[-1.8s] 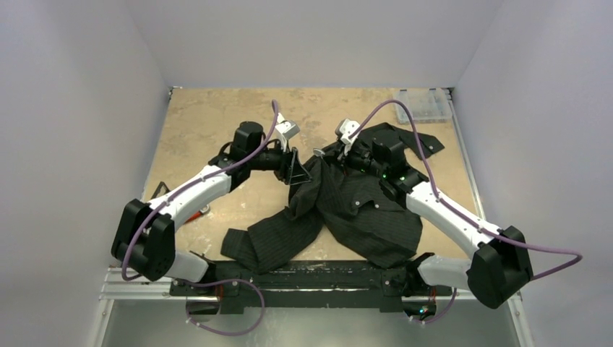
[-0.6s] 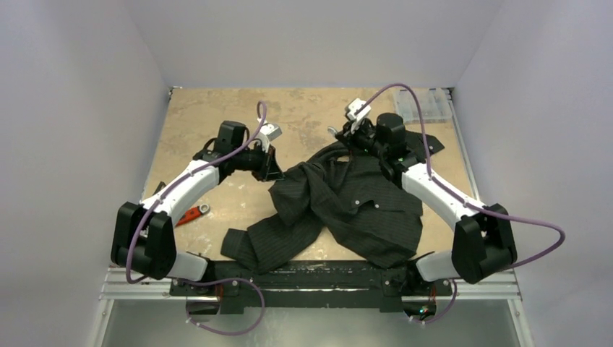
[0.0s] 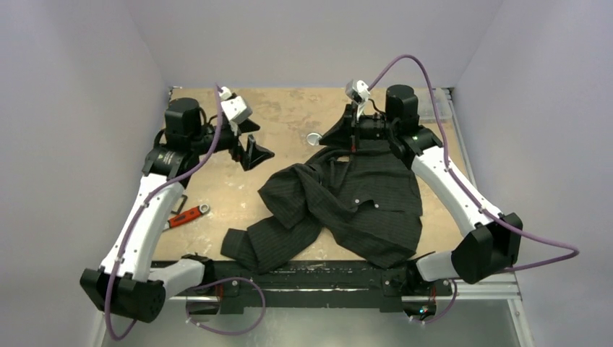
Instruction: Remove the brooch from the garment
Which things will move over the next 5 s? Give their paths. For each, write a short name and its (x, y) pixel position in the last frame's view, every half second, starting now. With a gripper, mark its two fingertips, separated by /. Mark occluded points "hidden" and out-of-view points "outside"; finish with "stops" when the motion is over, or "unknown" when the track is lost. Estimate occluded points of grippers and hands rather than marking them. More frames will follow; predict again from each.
round silver brooch: (313, 139) (315, 150) (313, 153) (312, 152) (313, 150) (314, 150) (314, 150) (313, 148) stops
robot's left gripper: (260, 128)/(274, 153) (282, 141)/(289, 172) (303, 141)/(308, 164) (310, 146)/(314, 159) (314, 147)/(317, 156) (315, 151)/(316, 152) (314, 147)/(318, 156) (314, 146)/(317, 152) (316, 147)/(317, 150) (319, 148)/(319, 150) (316, 144)/(319, 148)
robot's right gripper: (320, 140)/(320, 140) (321, 151)/(321, 151) (320, 154)/(320, 153) (319, 153)/(319, 152) (319, 151)/(319, 151) (320, 153)/(320, 152) (320, 152)/(320, 152) (320, 150)/(320, 150) stops

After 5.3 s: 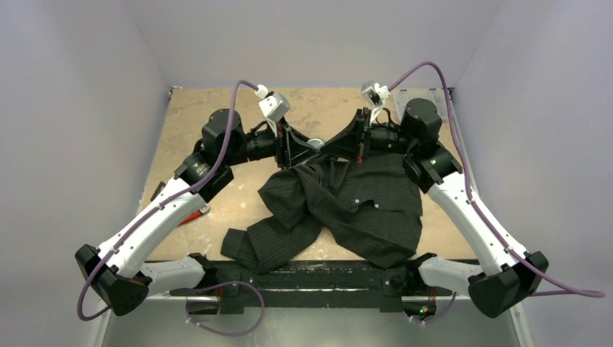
round silver brooch: (315, 145) (318, 146) (320, 145) (323, 145) (324, 146) (325, 147) (323, 150) (318, 155) (317, 157) (319, 151) (321, 143)
robot's left gripper: (316, 143)/(320, 149) (318, 147)/(320, 149) (321, 147)/(322, 149) (324, 146)/(325, 148) (325, 148)/(327, 151) (326, 150)/(328, 152) (326, 151)/(329, 156) (313, 144)/(317, 156) (314, 154)/(315, 159) (314, 136)/(314, 137) (316, 138)/(316, 139)
robot's right gripper: (321, 147)/(321, 147) (322, 148)/(322, 147) (323, 149)/(324, 149) (325, 148)/(325, 147) (326, 149)/(326, 149) (327, 151)/(327, 150) (327, 152)/(327, 152) (324, 155)/(324, 154) (323, 159)/(323, 159) (325, 161)/(327, 145) (325, 151)/(328, 134)

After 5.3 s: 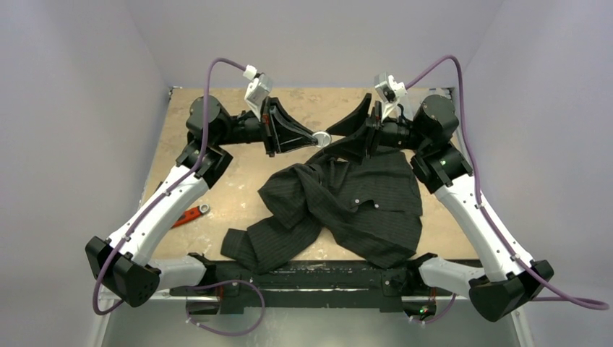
robot's right gripper: (324, 147)/(326, 130) (323, 143)/(325, 132) (323, 142)/(324, 135) (323, 145)/(324, 135) (323, 135)/(324, 128) (322, 133)/(322, 129) (322, 139)/(322, 134) (322, 140)/(322, 134) (324, 138)/(324, 134) (323, 135)/(323, 133) (324, 132)/(324, 131)

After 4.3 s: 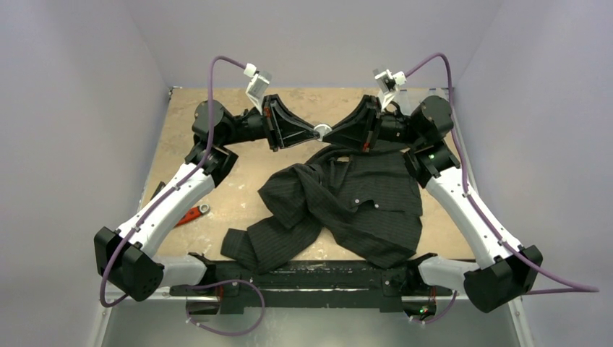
round silver brooch: (323, 131) (323, 129) (323, 128) (323, 128) (325, 125) (322, 122) (310, 126) (285, 138) (254, 148) (268, 134) hidden
robot's left gripper: (319, 131)/(319, 131) (319, 130)/(319, 131) (320, 130)/(320, 130) (319, 129)/(320, 130) (320, 126)/(320, 127) (320, 123)/(320, 124) (308, 125)/(308, 127) (264, 143)/(265, 145) (230, 156)/(230, 157) (264, 131)/(264, 132) (224, 164)/(225, 165)
robot's right gripper: (323, 137)/(323, 134) (324, 133)/(324, 132) (325, 130)/(325, 129) (326, 129)/(326, 128) (328, 125)/(328, 125) (333, 121)/(333, 119) (339, 118)/(343, 112) (333, 127)/(341, 126) (315, 136)/(321, 134) (303, 119)/(308, 114) (304, 128)/(311, 120)

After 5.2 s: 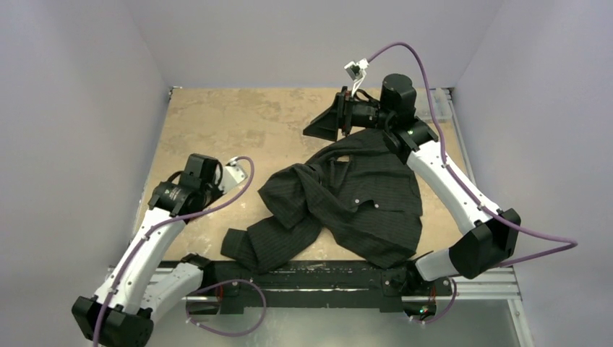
robot's left gripper: (199, 195)/(200, 196) (181, 206)/(181, 207) (172, 195)/(172, 196) (171, 198)/(172, 199) (170, 198)/(171, 199) (169, 196)/(170, 198) (169, 196)/(172, 200) (172, 200)/(178, 208) (172, 198)/(179, 206) (174, 199)/(181, 208) (173, 193)/(180, 202)
robot's right gripper: (304, 130)/(311, 122) (305, 139)/(313, 132) (307, 143)/(315, 134) (309, 147)/(317, 138) stops

